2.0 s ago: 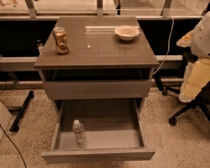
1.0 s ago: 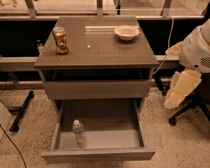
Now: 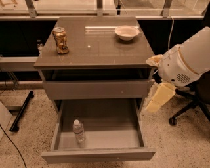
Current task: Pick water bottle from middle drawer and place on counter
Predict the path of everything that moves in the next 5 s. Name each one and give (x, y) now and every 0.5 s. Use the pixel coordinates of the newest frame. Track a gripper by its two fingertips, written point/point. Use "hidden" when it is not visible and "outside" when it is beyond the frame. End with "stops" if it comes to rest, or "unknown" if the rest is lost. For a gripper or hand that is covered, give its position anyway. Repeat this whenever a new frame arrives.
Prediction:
robot gripper with yellow fingers: (148, 111)/(147, 61) (138, 117)/(139, 69) (128, 123)/(132, 76) (119, 127)/(123, 83) (111, 128)/(116, 89) (107, 129)/(112, 90) (102, 131)/(109, 94) (94, 133)/(102, 99) (87, 134)/(96, 101) (83, 133)/(92, 103) (80, 134)/(90, 106)

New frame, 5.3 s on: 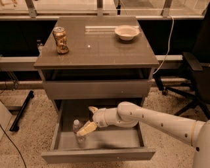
clear plastic water bottle: (79, 132) (79, 132) (77, 130) (74, 127) (72, 124) (68, 125) (66, 125) stops
robot gripper with yellow fingers: (78, 135)/(89, 108) (77, 140)/(86, 114) (75, 145)/(81, 121) (76, 146)/(81, 121) (76, 146)/(81, 122) (75, 144)/(81, 122) (74, 140)/(80, 123) (70, 141)/(73, 127) (69, 144)/(72, 125) (69, 146)/(73, 121) (66, 145)/(71, 119)

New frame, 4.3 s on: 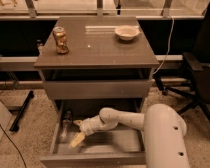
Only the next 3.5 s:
robot gripper with yellow fingers: (70, 147)/(74, 122) (67, 146)/(72, 120) (65, 144)/(70, 118) (63, 144)/(68, 117) (63, 144)/(68, 117) (62, 142)/(68, 117) (60, 138)/(68, 117) (60, 135)/(67, 118)

